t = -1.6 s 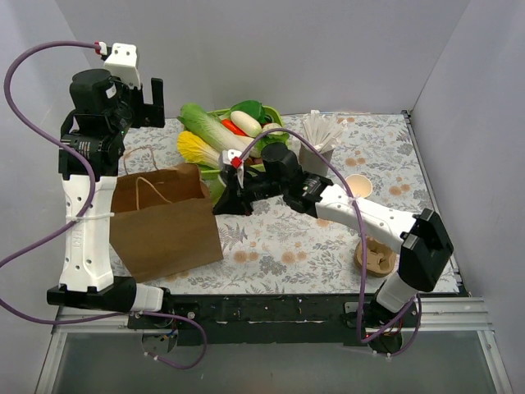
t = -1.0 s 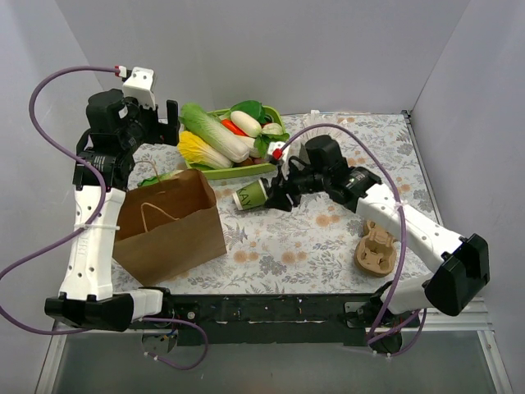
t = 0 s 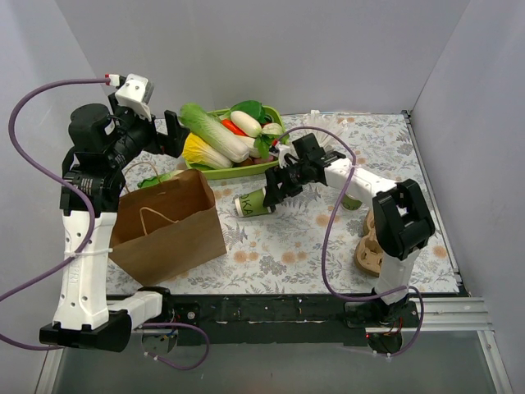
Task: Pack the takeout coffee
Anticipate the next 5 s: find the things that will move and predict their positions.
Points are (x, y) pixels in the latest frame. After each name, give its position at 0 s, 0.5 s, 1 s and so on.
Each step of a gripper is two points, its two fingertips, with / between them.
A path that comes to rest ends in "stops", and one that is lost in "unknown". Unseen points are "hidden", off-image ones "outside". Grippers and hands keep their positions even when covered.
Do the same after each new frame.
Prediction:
green cup with black lid: (255, 202) (253, 194) (251, 187) (246, 182) (239, 179) (231, 177) (230, 180) (229, 183) stops
robot's left gripper: (154, 116)/(189, 128) (154, 118)/(189, 130) (156, 122)/(190, 133) (159, 124)/(192, 135) (159, 125)/(192, 137) (160, 126)/(193, 137) (161, 126)/(194, 136) (165, 120)/(197, 133) (171, 117)/(202, 131) (175, 117)/(204, 131) (176, 118)/(205, 132)
robot's right gripper: (264, 204)/(277, 198) (266, 203)/(271, 200) (268, 195)/(269, 193) (265, 167)/(266, 164) (258, 181)/(257, 178) (247, 177)/(247, 175) (250, 183)/(247, 169) (300, 168)/(311, 141) (381, 217)/(398, 208) (386, 229)/(399, 223) (377, 236)/(392, 235)

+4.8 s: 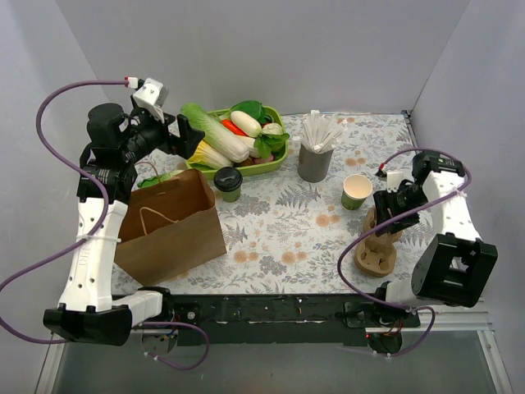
single cardboard cup carrier: (380, 239) (380, 239) (380, 239) (380, 239) (381, 238) (382, 236) (382, 236) (384, 230) (391, 213) (392, 209) (393, 207)
stack of cardboard cup carriers: (379, 241) (379, 241) (379, 241) (379, 241) (380, 240) (381, 239) (381, 239) (383, 233) (390, 215) (392, 212) (393, 210)
robot's left gripper: (175, 118)/(204, 132) (176, 120)/(205, 134) (176, 123)/(205, 136) (176, 125)/(204, 138) (174, 129)/(203, 142) (173, 129)/(202, 143) (172, 131)/(202, 145) (172, 130)/(202, 144) (173, 130)/(202, 143) (175, 129)/(204, 141) (177, 127)/(205, 139)
robot's right gripper: (377, 234)/(391, 232) (378, 239)/(395, 238) (376, 227)/(393, 226) (368, 220)/(390, 220) (372, 211)/(395, 207) (382, 195)/(406, 187) (395, 214)/(413, 199) (390, 217)/(404, 201) (401, 189)/(418, 173) (402, 172)/(424, 163) (392, 203)/(408, 201)

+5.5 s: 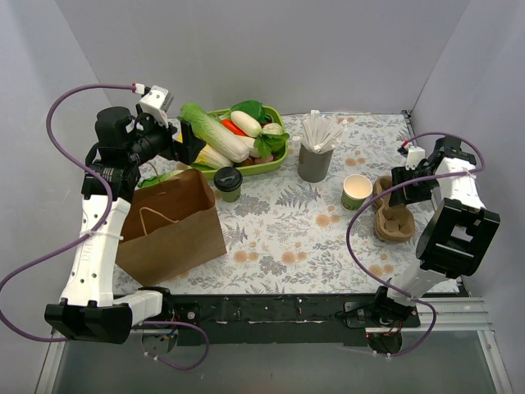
robot's left gripper: (177, 129)/(205, 141) (177, 129)/(205, 141) (176, 129)/(205, 141) (177, 129)/(205, 141) (178, 127)/(206, 139) (179, 108)/(207, 124) (182, 120)/(209, 135) stops
robot's right gripper: (390, 204)/(404, 203) (388, 207)/(403, 206) (389, 208)/(404, 207) (394, 209)/(404, 208) (403, 198)/(405, 198) (395, 207)/(408, 206) (395, 210)/(409, 209) (396, 210)/(408, 209) (399, 208)/(405, 208) (393, 207)/(410, 206) (394, 207)/(408, 206)

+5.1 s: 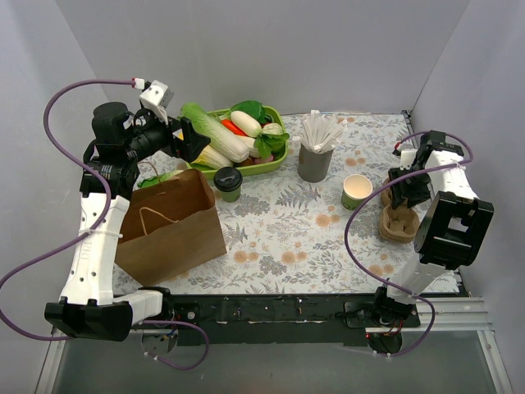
single cardboard cup carrier: (399, 207) (399, 207) (399, 207) (399, 207) (399, 207) (399, 207) (401, 205) (406, 195) (399, 181) (363, 180) (337, 182)
robot's left gripper: (183, 124)/(210, 138) (183, 124)/(210, 138) (183, 123)/(210, 137) (185, 127)/(211, 141) (185, 129)/(211, 142) (184, 128)/(211, 142) (184, 128)/(211, 142) (184, 129)/(211, 142) (159, 87)/(194, 106) (103, 119)/(147, 138) (110, 165)/(149, 180)
robot's right gripper: (394, 207)/(408, 206) (396, 208)/(407, 207) (401, 203)/(408, 202) (395, 207)/(413, 205) (395, 210)/(409, 208) (395, 209)/(407, 208) (397, 209)/(407, 208) (404, 199)/(415, 197) (397, 179)/(407, 176) (357, 176)/(362, 169) (338, 189)/(340, 181)

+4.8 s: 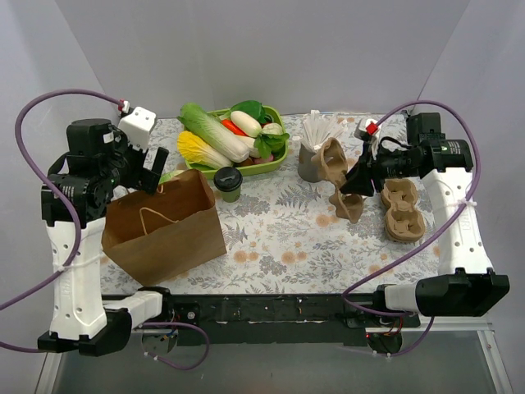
brown paper bag: (167, 227) (167, 227) (167, 227) (167, 217) (174, 216) (192, 224) (217, 224) (242, 226) (255, 231) stops
green cup with black lid: (228, 184) (228, 184) (228, 184) (228, 184) (231, 183) (240, 182) (244, 182) (246, 182) hidden hidden (246, 182)
single cardboard cup carrier: (340, 180) (333, 186) (330, 189) (331, 190) (335, 184) (339, 174) (323, 153) (306, 132) (262, 159) (248, 165) (238, 161)
robot's left gripper: (118, 158)/(156, 173) (72, 157)/(122, 169) (110, 196)/(144, 213) (135, 184)/(140, 187) (156, 196)/(157, 197) (174, 199)/(174, 200) (198, 199)/(198, 200) (217, 191)/(218, 193) (215, 146)/(232, 167) (183, 136)/(209, 151) (181, 142)/(207, 155)
robot's right gripper: (341, 188)/(344, 179) (335, 196)/(337, 189) (332, 197)/(334, 189) (332, 200)/(334, 193) (336, 187)/(339, 179) (338, 181)/(342, 174) (339, 180)/(343, 173) (312, 141)/(314, 130) (264, 162)/(263, 149) (257, 181)/(255, 166) (251, 167)/(250, 150)

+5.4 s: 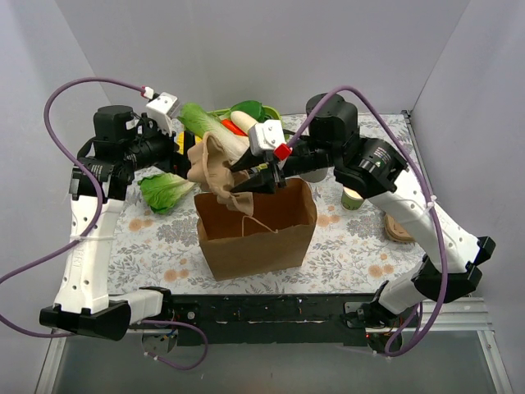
brown paper bag: (255, 231) (255, 231) (255, 231) (256, 234) (258, 236) (259, 236) (260, 236) (264, 235) stops
single cardboard cup carrier: (219, 172) (230, 194) (242, 211) (253, 220) (257, 229) (259, 234) (259, 238) hidden hidden hidden hidden
robot's left gripper: (179, 147)/(206, 160) (178, 148)/(205, 160) (179, 154)/(205, 166) (184, 155)/(209, 168) (183, 150)/(209, 165) (179, 154)/(205, 169) (180, 156)/(206, 172) (187, 161)/(211, 177) stops
robot's right gripper: (230, 186)/(227, 171) (235, 207)/(232, 194) (252, 219)/(248, 207) (260, 224)/(256, 213) (267, 229)/(261, 218) (273, 236)/(268, 225) (272, 239)/(267, 229) (278, 245)/(273, 235) (276, 245)/(271, 236) (273, 249)/(268, 241) (277, 249)/(272, 241)

